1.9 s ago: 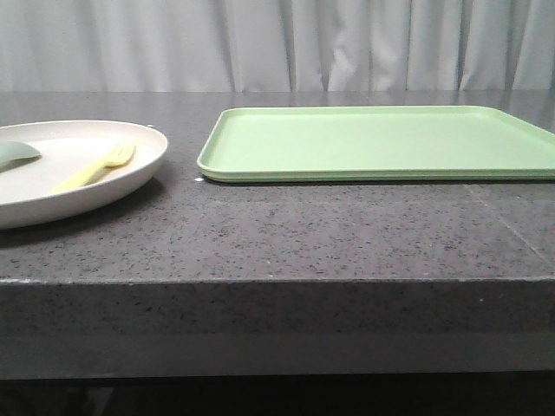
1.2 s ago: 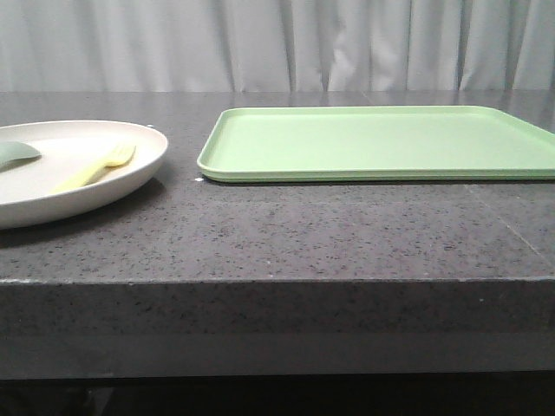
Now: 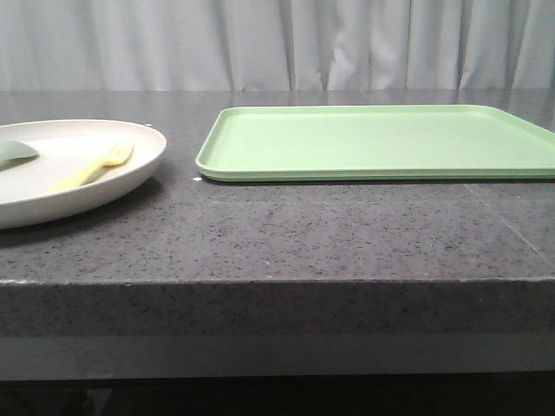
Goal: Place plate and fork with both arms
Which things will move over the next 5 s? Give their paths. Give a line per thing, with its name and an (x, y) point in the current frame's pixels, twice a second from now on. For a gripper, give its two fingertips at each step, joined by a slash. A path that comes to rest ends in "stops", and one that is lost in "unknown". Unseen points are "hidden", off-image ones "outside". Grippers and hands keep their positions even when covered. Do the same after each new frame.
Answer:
cream round plate: (36, 172) (36, 172) (36, 172) (36, 172) (36, 172) (36, 172) (36, 172) (36, 171) (38, 164) (53, 103) (207, 86)
yellow plastic fork: (94, 168) (94, 168) (94, 168) (94, 168) (94, 168) (94, 168) (94, 168) (90, 167) (97, 163) (113, 108) (262, 90)
grey-green spoon: (7, 156) (7, 156) (7, 156) (7, 156) (7, 156) (7, 156) (7, 156) (6, 155) (4, 147) (9, 90) (156, 80)
robot's left gripper: outside outside outside outside outside outside outside outside outside outside (97, 65)/(99, 64)

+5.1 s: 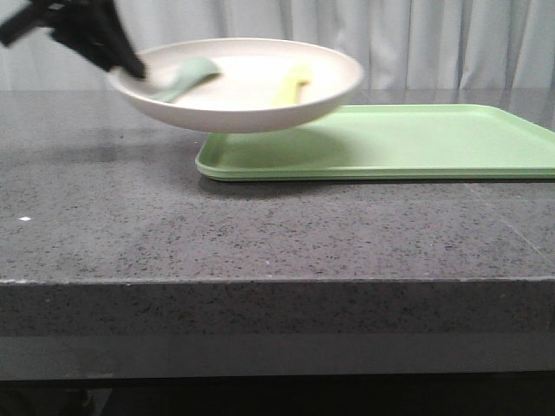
cream round plate: (236, 85) (364, 104) (373, 114) (379, 123) stops
yellow plastic fork: (290, 88) (405, 108) (410, 116) (413, 122) stops
grey-green spoon: (184, 81) (308, 103) (318, 112) (325, 120) stops
robot's left gripper: (132, 70)/(134, 69) (260, 100)/(261, 99) (271, 103)/(277, 99) (264, 93)/(291, 74) (252, 33)/(264, 24) (188, 21)/(188, 21) (24, 25)/(24, 25) outside outside outside outside
robot's right gripper: outside outside outside outside outside outside outside outside outside (444, 5)/(507, 14) (388, 84)/(434, 90)

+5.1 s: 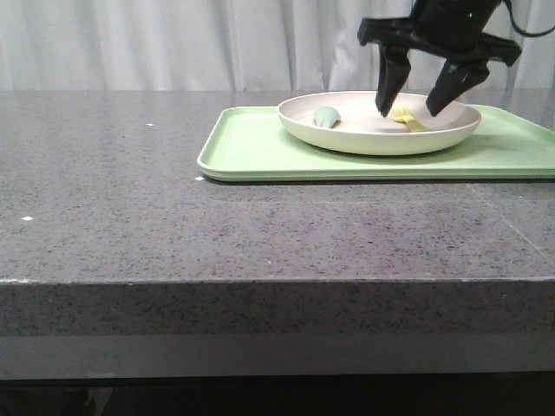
yellow plastic fork: (413, 122) (413, 122) (410, 122) (439, 112) (492, 96) (525, 104) (519, 139) (511, 144) stops
robot's right gripper: (390, 98)/(430, 103) (394, 118)/(432, 121) (406, 121)/(420, 122) (414, 104)/(421, 105) (473, 53)/(481, 54) (524, 117)/(533, 118) (515, 116)/(551, 120) outside outside outside outside

